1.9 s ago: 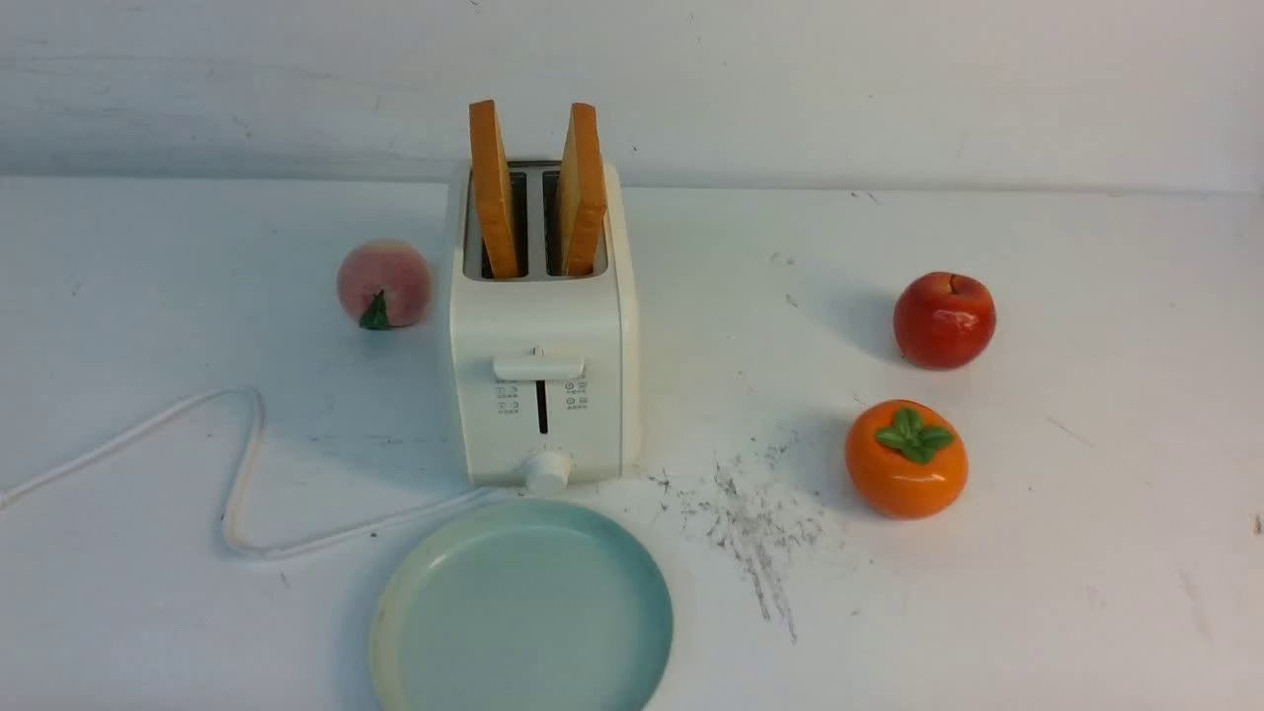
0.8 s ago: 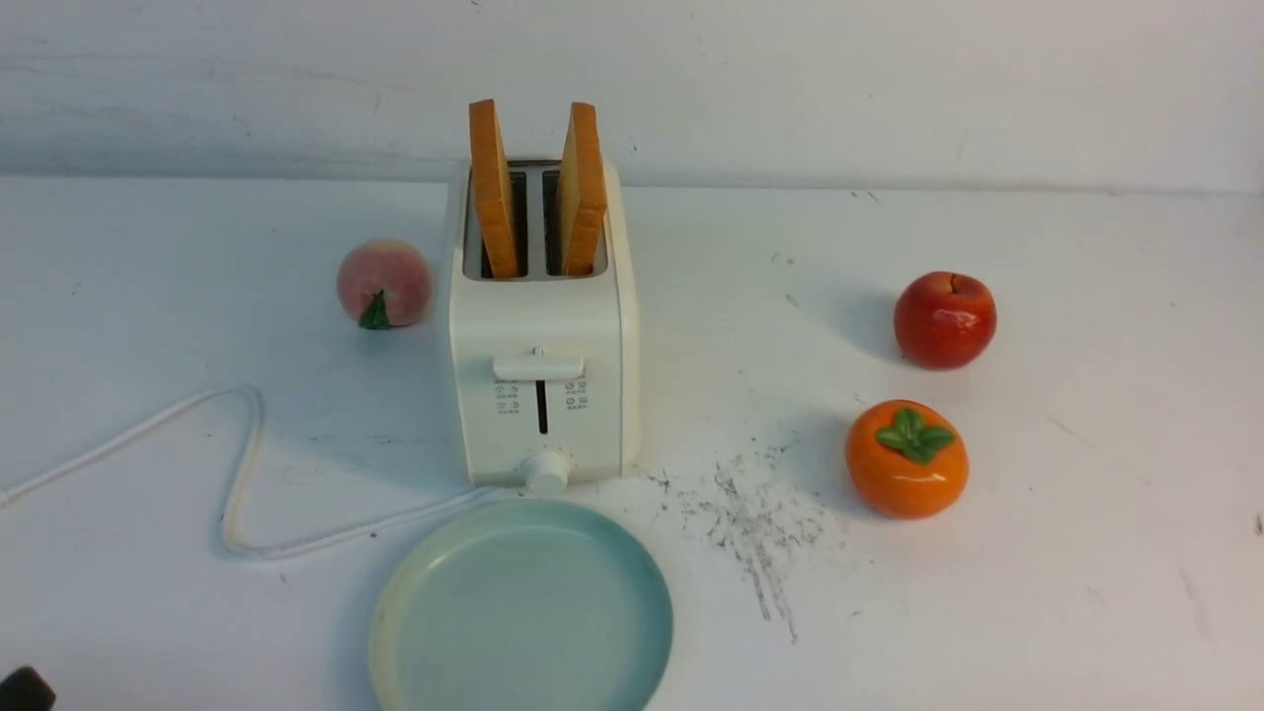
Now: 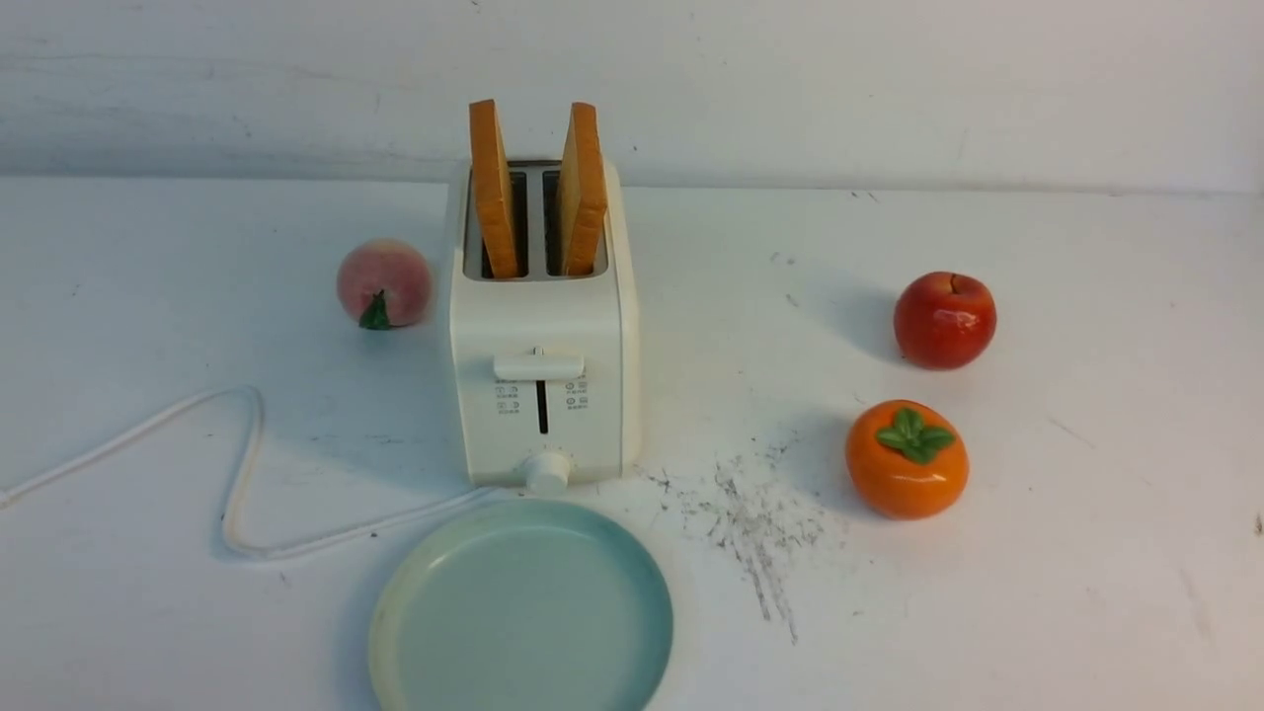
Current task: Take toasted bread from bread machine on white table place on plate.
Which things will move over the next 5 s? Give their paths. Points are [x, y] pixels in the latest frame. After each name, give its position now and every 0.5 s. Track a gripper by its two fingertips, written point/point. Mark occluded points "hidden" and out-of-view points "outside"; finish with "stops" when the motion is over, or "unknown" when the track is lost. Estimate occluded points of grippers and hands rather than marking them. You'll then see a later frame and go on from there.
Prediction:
toast slice: [496, 200] [496, 200] [496, 200] [496, 200] [484, 186] [401, 73] [476, 511] [531, 559] [547, 589] [545, 612] [543, 630]
robot's left gripper: outside outside [265, 361]/[265, 361] [431, 116]/[466, 112] [463, 206]/[519, 200] [348, 25]/[369, 23] [413, 513]/[429, 509] [487, 565]/[500, 560] [486, 612]/[515, 596] [434, 654]/[498, 637] [294, 615]/[336, 607]
robot's right gripper: outside outside [1231, 690]/[1234, 690] [1231, 640]/[1236, 640] [1229, 640]/[1236, 640] [1227, 638]/[1237, 638] [1227, 638]/[1237, 638] [1225, 637]/[1239, 638] [1224, 637]/[1240, 638] [1223, 637]/[1241, 638] [1222, 603]/[1243, 602]

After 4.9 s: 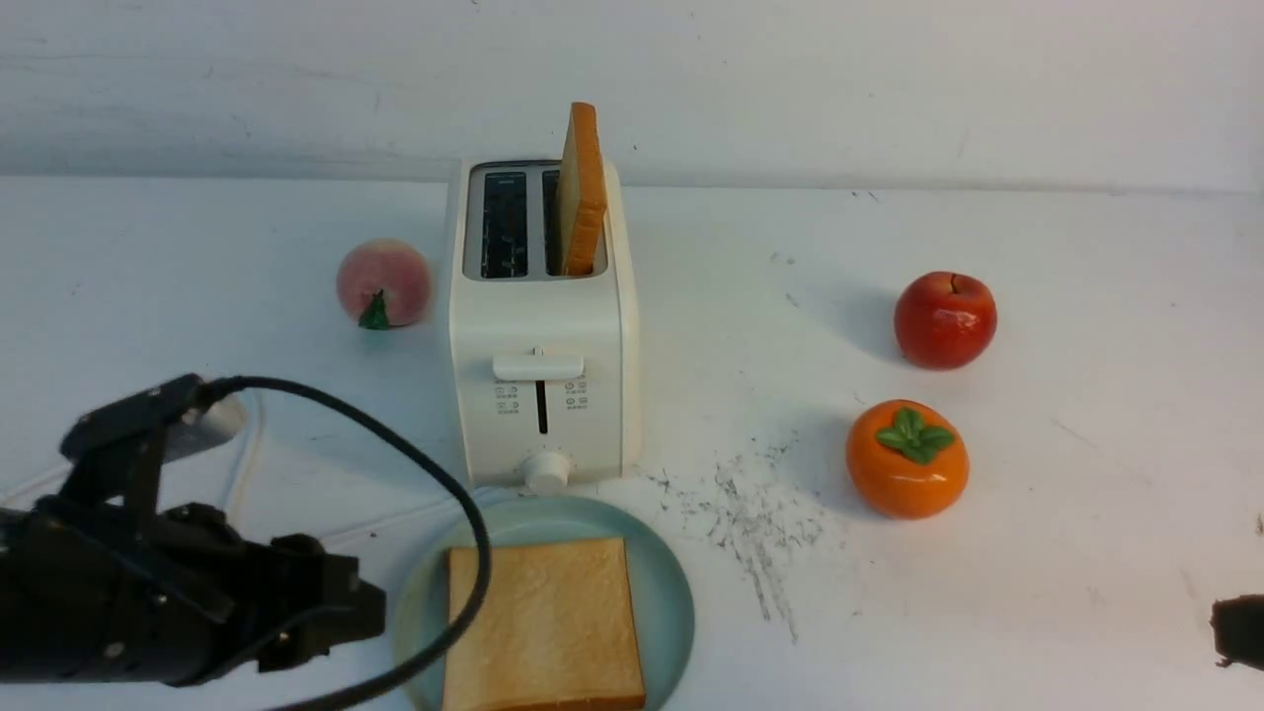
toast slice: [581, 200] [581, 200] [581, 200] [581, 200] [587, 168] [617, 98] [622, 472] [556, 545] [511, 602] [533, 608] [557, 614]
robot's left gripper: [330, 625]/[384, 613] outside outside outside outside outside outside outside outside stops
robot's right gripper: [1222, 633]/[1243, 633] [1065, 322]/[1078, 327] [726, 205]/[745, 205] [616, 114]/[684, 135] [576, 214]/[616, 222] outside [670, 433]/[685, 427] [563, 559]/[576, 555] [557, 580]/[571, 575] [624, 589]/[685, 554] [898, 396]/[943, 373]

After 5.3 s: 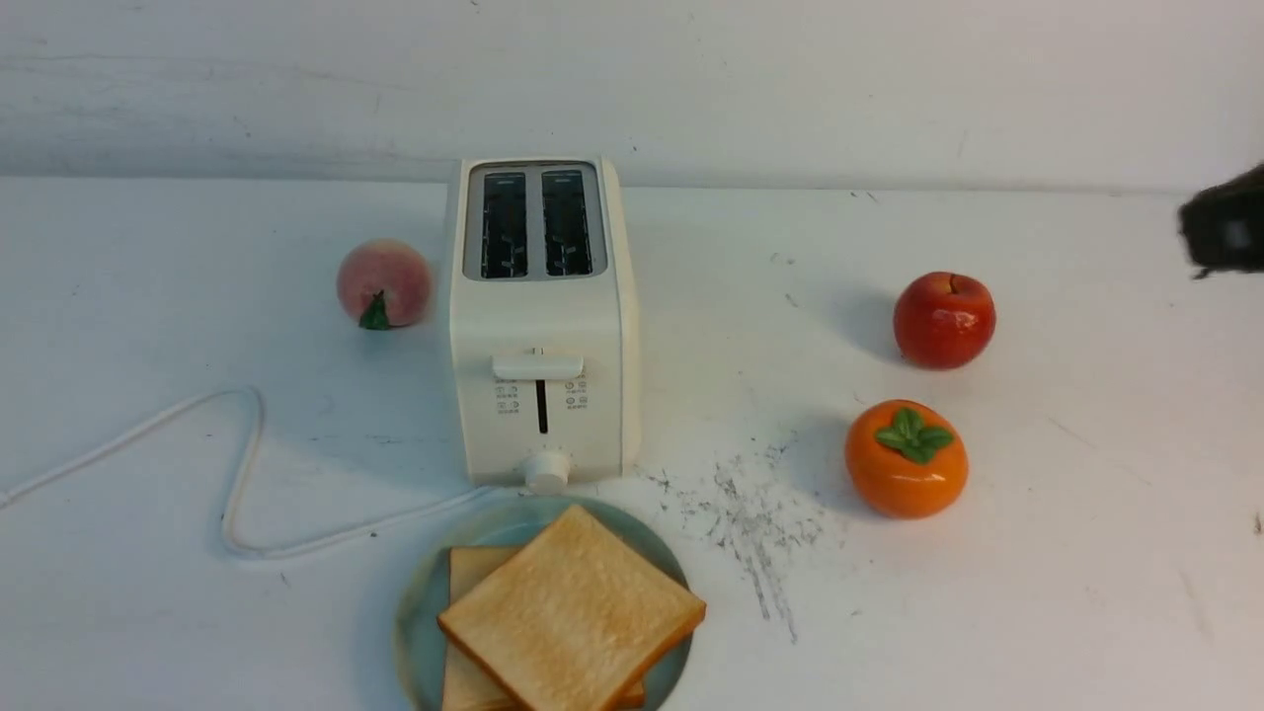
robot's left gripper: outside outside outside outside outside outside/[4, 688] outside stops
robot's right gripper: [1213, 222]/[1213, 222] outside outside outside outside outside outside outside outside outside outside

